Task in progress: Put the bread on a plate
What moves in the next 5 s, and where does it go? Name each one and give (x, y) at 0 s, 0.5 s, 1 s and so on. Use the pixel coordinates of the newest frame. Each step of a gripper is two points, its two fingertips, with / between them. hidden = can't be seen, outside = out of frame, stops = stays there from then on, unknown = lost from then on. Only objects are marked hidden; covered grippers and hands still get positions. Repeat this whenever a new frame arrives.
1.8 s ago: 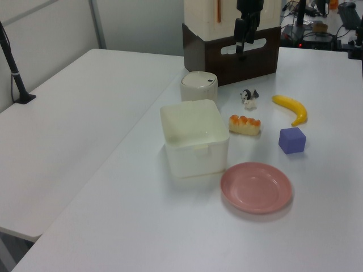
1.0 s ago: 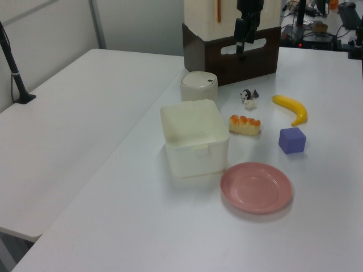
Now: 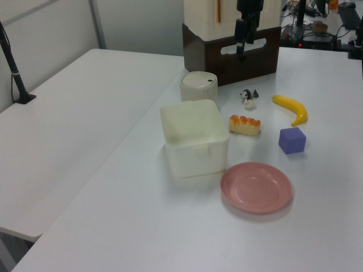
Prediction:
bread loaf: (244, 125) (244, 125) (244, 125) (244, 125) (244, 125) (244, 125) (244, 125) (244, 125) (245, 125) (244, 117) (251, 103)
gripper: (249, 44)/(240, 54) (249, 44)/(240, 54) (249, 44)/(240, 54) (250, 53)/(242, 63) (251, 79)/(244, 91) (247, 98)/(241, 112) (249, 110)/(244, 125) (249, 114)/(244, 128) (249, 120)/(246, 127) (247, 121)/(246, 124) (252, 98)/(251, 102)

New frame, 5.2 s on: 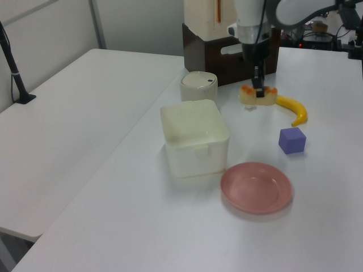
bread loaf: (258, 96) (264, 109) (264, 141) (257, 169) (253, 174) stops
gripper: (261, 93)/(261, 97) (266, 105)/(267, 109) (266, 138)/(268, 143) (259, 164)/(262, 169) (250, 153)/(262, 172) (241, 134)/(250, 153) (240, 72)/(237, 86) (248, 51)/(241, 63) (252, 46)/(243, 56) (250, 53)/(241, 61) (250, 48)/(240, 58)

